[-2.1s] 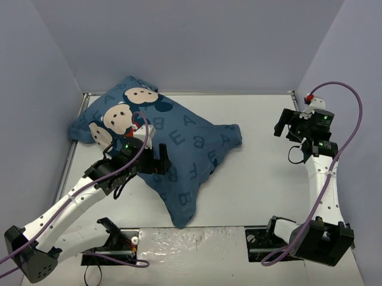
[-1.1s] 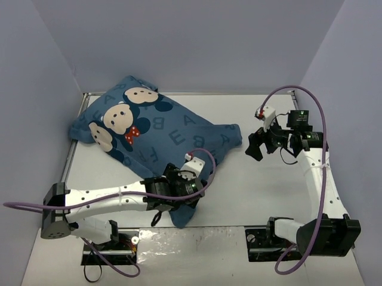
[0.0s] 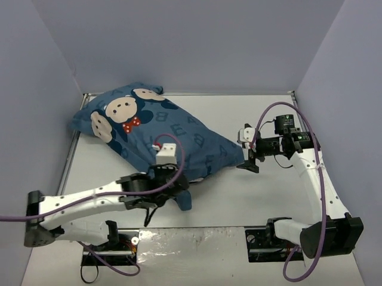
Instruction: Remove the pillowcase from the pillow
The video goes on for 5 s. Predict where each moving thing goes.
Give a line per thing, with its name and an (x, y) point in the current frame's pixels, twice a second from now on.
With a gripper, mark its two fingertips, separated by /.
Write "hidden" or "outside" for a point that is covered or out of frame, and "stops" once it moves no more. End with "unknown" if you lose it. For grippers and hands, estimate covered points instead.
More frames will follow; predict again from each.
blue cartoon pillowcase: (156, 134) (158, 122) (158, 115) (160, 114) (169, 113) (168, 112) (169, 113) (172, 114) (170, 131) (168, 148) (168, 144)
left gripper: (179, 182)/(184, 185) (165, 139)/(170, 141) (187, 110)/(192, 113) (173, 89)/(187, 111) (106, 103)/(137, 120) (111, 116)/(135, 126) (118, 116)/(134, 119) (126, 112)/(133, 114) (133, 108)/(137, 110) (141, 101)/(145, 106) (148, 68)/(171, 84)
right gripper: (238, 167)/(258, 172) (216, 154)/(224, 115) (204, 135)/(209, 125) (202, 126)/(206, 122) (223, 118)/(226, 120) (230, 116)/(233, 119) (229, 118)/(233, 121) (228, 119)/(232, 123) (226, 130)/(230, 134) (226, 140)/(229, 144) (237, 119)/(246, 129)

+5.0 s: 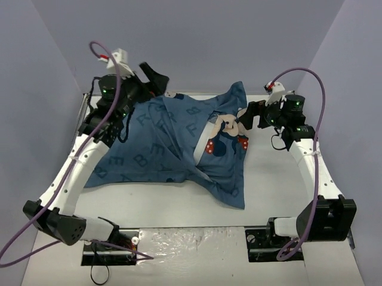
left gripper: (143, 63)/(168, 79) (194, 108)/(199, 130) (200, 118)/(201, 143) (219, 122)/(215, 146) (235, 128)/(229, 149) (217, 141)/(215, 151) (206, 142)/(205, 151) (208, 121)/(210, 147) (218, 129)/(240, 164) (223, 130)/(245, 161) (219, 132)/(232, 150)
right gripper: (239, 119)/(248, 129) (217, 122)/(227, 130) (217, 132)/(224, 138) (238, 141)/(241, 144) (239, 143)/(242, 146) (246, 147)/(248, 150) (243, 154)/(245, 156) (240, 155)/(243, 158) (240, 155)/(243, 158) (240, 155)/(243, 158) (238, 152)/(241, 155)

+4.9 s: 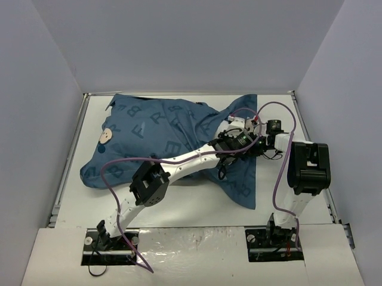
blue cartoon pillowcase: (171, 145) (160, 136) (157, 131) (158, 129) (154, 126) (151, 122) (152, 124) (152, 124) (156, 127) (158, 129) (166, 136)
white pillow: (170, 141) (157, 129) (151, 122) (149, 119) (148, 117) (144, 116) (145, 117) (146, 118) (150, 120) (152, 122) (160, 130)
left gripper: (222, 133)/(239, 154) (210, 130)/(214, 140) (201, 127)/(199, 133) (194, 125)/(191, 130) (188, 122)/(185, 126) (189, 120)/(186, 125) (195, 124)/(192, 129) (197, 126)/(194, 130) (200, 123)/(197, 128) (201, 124)/(199, 129) (200, 143)/(198, 147)
right gripper: (242, 154)/(245, 157) (229, 148)/(232, 151) (219, 152)/(222, 155) (213, 157)/(216, 160) (214, 161)/(220, 164) (219, 171)/(236, 171) (211, 167)/(225, 163) (206, 163)/(217, 161) (209, 175)/(215, 176) (210, 180)/(216, 183) (225, 163)/(235, 167)

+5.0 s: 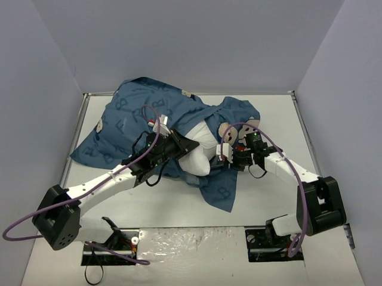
blue cartoon pillowcase: (166, 136) (164, 137) (164, 137) (165, 138) (167, 139) (169, 140) (179, 143) (190, 145) (192, 145) stops
white pillow: (159, 130) (163, 132) (164, 132) (167, 132) (168, 133) (173, 135) (181, 138) (192, 140) (194, 141) (198, 141) (202, 143)
left gripper: (199, 143)/(196, 147) (214, 145)/(211, 150) (220, 145)/(217, 149) (218, 148)/(216, 152) (207, 150)/(205, 154) (214, 151)/(212, 155) (235, 146)/(233, 150) (251, 147)/(248, 151) (255, 149)/(252, 153) (238, 121)/(254, 143) (150, 118)/(161, 143)
right gripper: (224, 163)/(234, 168) (227, 155)/(241, 161) (229, 129)/(234, 150) (244, 137)/(247, 143) (242, 138)/(244, 145) (246, 126)/(249, 144) (260, 120)/(270, 131) (255, 130)/(271, 146) (246, 134)/(263, 149) (250, 135)/(257, 138) (252, 136)/(257, 139)

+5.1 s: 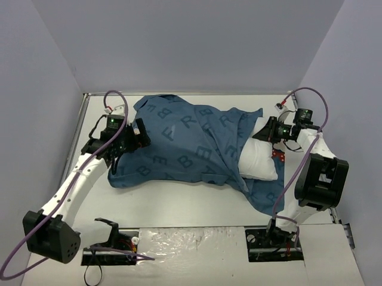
blue cartoon pillowcase: (192, 147) (204, 147) (209, 146) (211, 144) (218, 138) (210, 141) (192, 152) (187, 157) (187, 159) (187, 158) (188, 161)
white pillow: (203, 144) (217, 142) (222, 141) (224, 140) (231, 135) (222, 139) (205, 150) (205, 153) (206, 154) (214, 151) (224, 150)
left gripper: (139, 119)/(149, 143) (143, 141)/(150, 165) (159, 161)/(163, 182) (141, 168)/(141, 174) (101, 148)/(101, 155) (127, 104)/(143, 126) (136, 82)/(145, 103) (143, 108)/(120, 126) (140, 117)/(130, 126) (125, 119)/(122, 124) (109, 127)/(107, 131)
right gripper: (252, 136)/(257, 139) (263, 127)/(267, 129) (266, 123)/(271, 126) (270, 123)/(274, 126) (281, 124)/(285, 127) (269, 131)/(273, 134) (249, 138)/(255, 141) (249, 140)/(254, 142) (249, 141)/(254, 143) (258, 135)/(263, 138) (270, 133)/(275, 136)

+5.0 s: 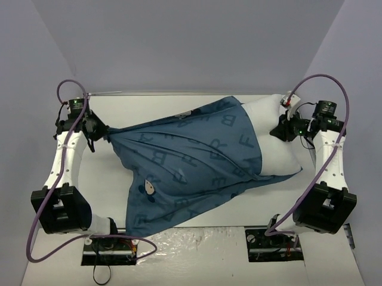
blue cartoon pillowcase: (188, 161) (191, 165) (195, 161) (197, 160) (199, 160) (199, 158) (196, 154) (183, 148) (184, 148) (194, 142) (211, 135)
white pillow: (224, 150) (227, 155) (229, 154) (230, 153) (231, 154) (232, 153) (226, 149) (206, 146) (204, 148) (215, 141) (233, 132)
left gripper: (109, 127)/(107, 131) (113, 128)/(114, 135) (125, 101)/(138, 118) (154, 141)/(186, 162) (153, 175)/(192, 185) (148, 191)/(178, 193) (152, 195)/(157, 197) (137, 172)/(136, 177) (140, 170)/(139, 176) (125, 163)/(123, 168) (99, 153)/(97, 157)
right gripper: (270, 133)/(275, 136) (276, 138)/(281, 142) (273, 129)/(282, 136) (275, 143)/(293, 153) (273, 148)/(291, 160) (270, 141)/(284, 156) (270, 133)/(281, 151) (265, 129)/(276, 148) (247, 135)/(255, 156) (263, 131)/(269, 146) (292, 127)/(296, 132)

